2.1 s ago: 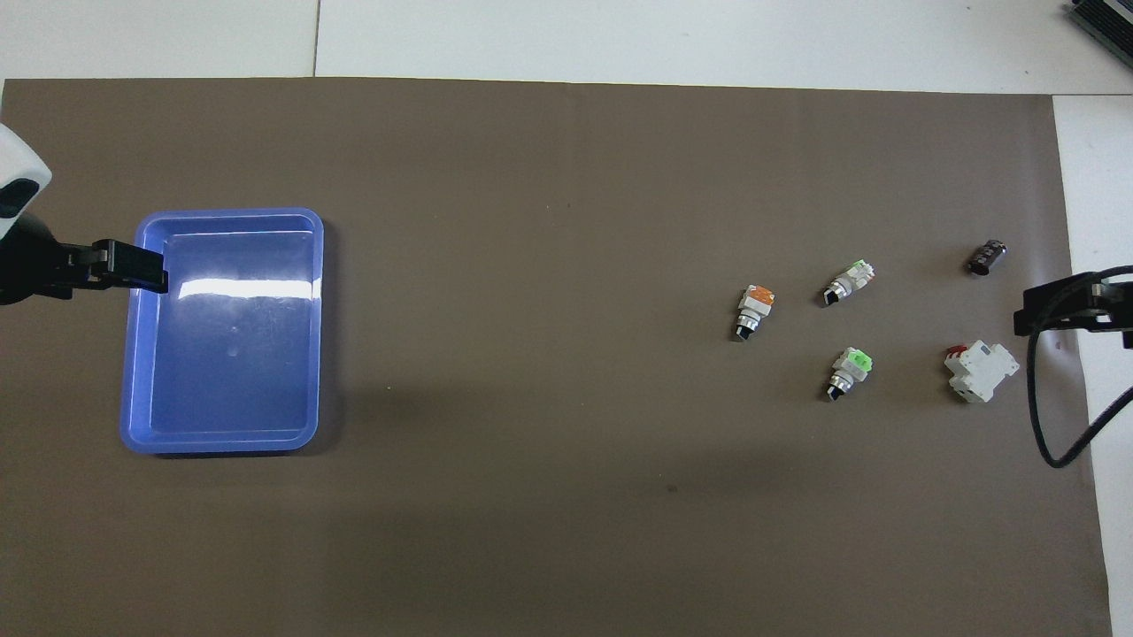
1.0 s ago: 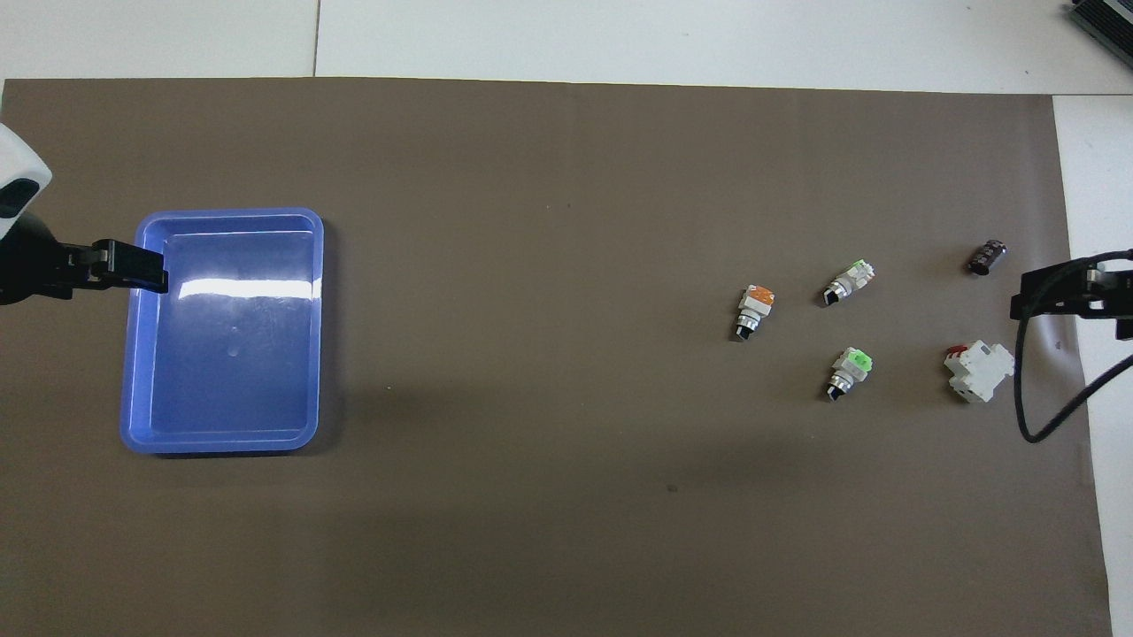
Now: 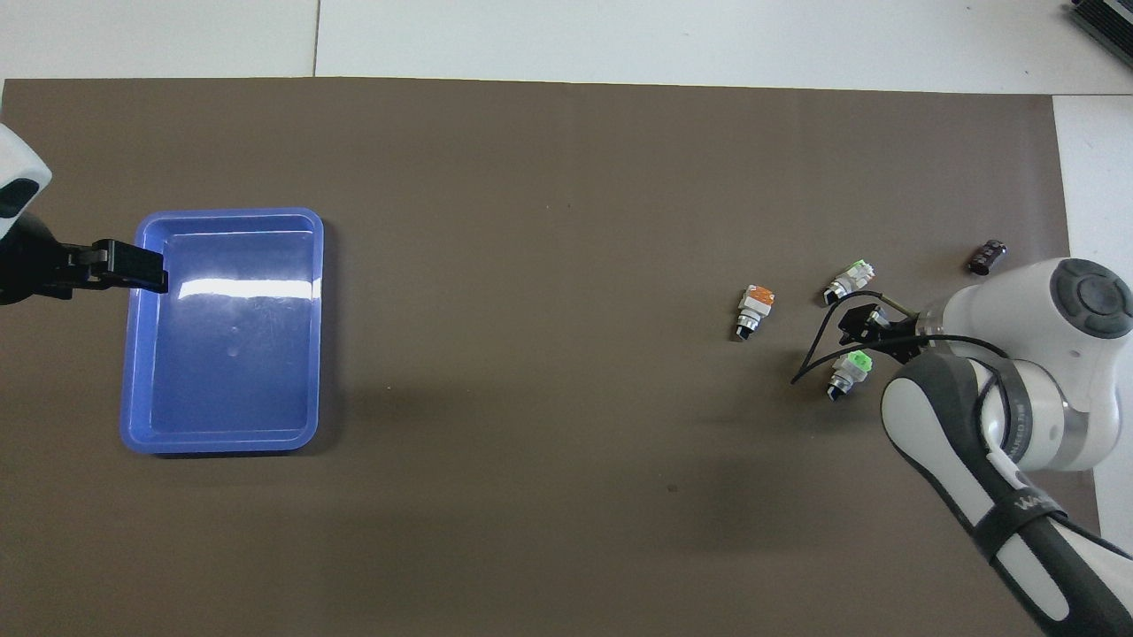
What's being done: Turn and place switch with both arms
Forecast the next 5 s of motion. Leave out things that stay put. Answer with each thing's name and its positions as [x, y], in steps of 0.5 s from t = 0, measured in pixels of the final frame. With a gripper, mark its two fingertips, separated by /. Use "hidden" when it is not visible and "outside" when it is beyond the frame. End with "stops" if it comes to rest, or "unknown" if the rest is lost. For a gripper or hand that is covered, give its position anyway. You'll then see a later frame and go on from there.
white rotary switch with green and orange back: [850, 372] [850, 372] [851, 374] [843, 371] [767, 318] [575, 280] [455, 282] [393, 309] [377, 318] [382, 314] [393, 304]
robot's left gripper: [159, 281]/[68, 287] [159, 281]/[68, 287] [159, 281]/[68, 287] [159, 281]/[68, 287] [159, 281]/[68, 287] [159, 281]/[68, 287] [159, 281]/[68, 287] [174, 281]/[85, 287] [226, 260]/[159, 278] [247, 252]/[207, 262] [271, 262]/[242, 257]
robot's right gripper: [900, 377]/[846, 338] [889, 388]/[841, 345] [873, 391]/[841, 361] [854, 381]/[835, 360] [778, 331]/[767, 299] [577, 294]/[577, 254] [441, 303]/[448, 261] [393, 326]/[402, 284] [373, 338]/[381, 295] [379, 334]/[386, 292] [390, 323]/[398, 281]

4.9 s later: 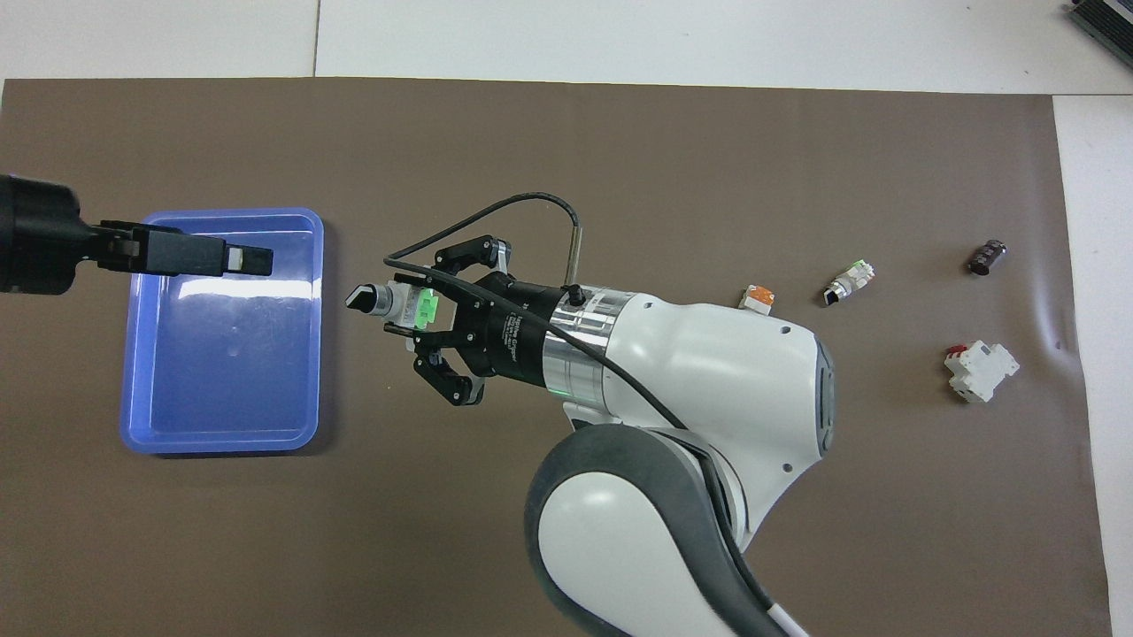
robot's left gripper: [266, 260]/[237, 256] [324, 285]/[294, 270] [343, 294]/[316, 274] [349, 299]/[323, 276] [352, 300]/[327, 274] [366, 309]/[342, 284] [363, 310]/[354, 300] [361, 309]/[355, 304] [362, 309]/[355, 308] [371, 308]/[364, 312] [371, 307]/[366, 315]

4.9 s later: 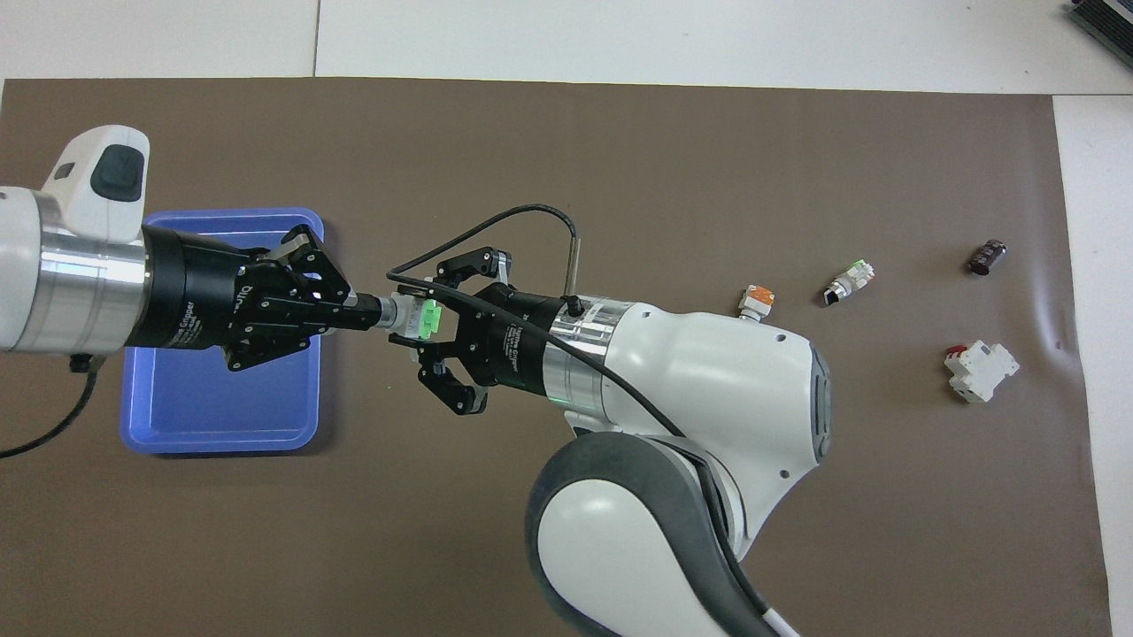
white rotary switch with green and orange back: [397, 315] [401, 310] [400, 309] [399, 312] [375, 310] [226, 315] [151, 338] [155, 337] [162, 348] [193, 382] [193, 382]
robot's left gripper: [372, 307]/[366, 314] [373, 301]/[369, 311] [370, 298]/[370, 309] [371, 301]/[373, 312] [352, 301]/[354, 311] [199, 304]/[198, 314] [108, 336]/[104, 343] [130, 328]/[125, 334] [134, 331]/[123, 343] [128, 278]/[84, 317] [143, 226]/[83, 261]
robot's right gripper: [395, 333]/[401, 292] [397, 330]/[404, 289] [396, 329]/[403, 288] [396, 332]/[403, 288] [393, 359]/[405, 262] [448, 344]/[437, 252] [676, 294]/[621, 237] [871, 263]/[790, 237] [1012, 272]/[914, 249] [1071, 307]/[965, 288] [1085, 310]/[983, 291]

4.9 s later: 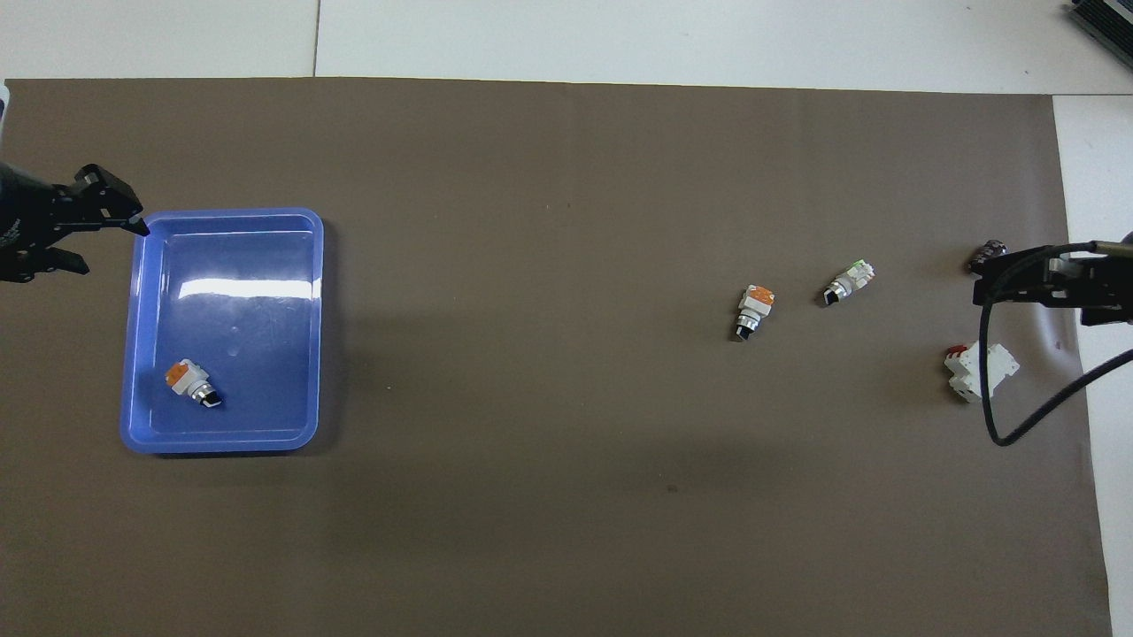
robot's left gripper: [137, 226]/[80, 262] [158, 240]/[86, 259] [213, 251]/[140, 262] [161, 302]/[66, 304] [158, 295]/[62, 298] [154, 277]/[58, 281] [142, 263]/[46, 267] [142, 262]/[45, 266] [138, 262]/[42, 267] [131, 262]/[34, 268] [154, 262]/[58, 265]

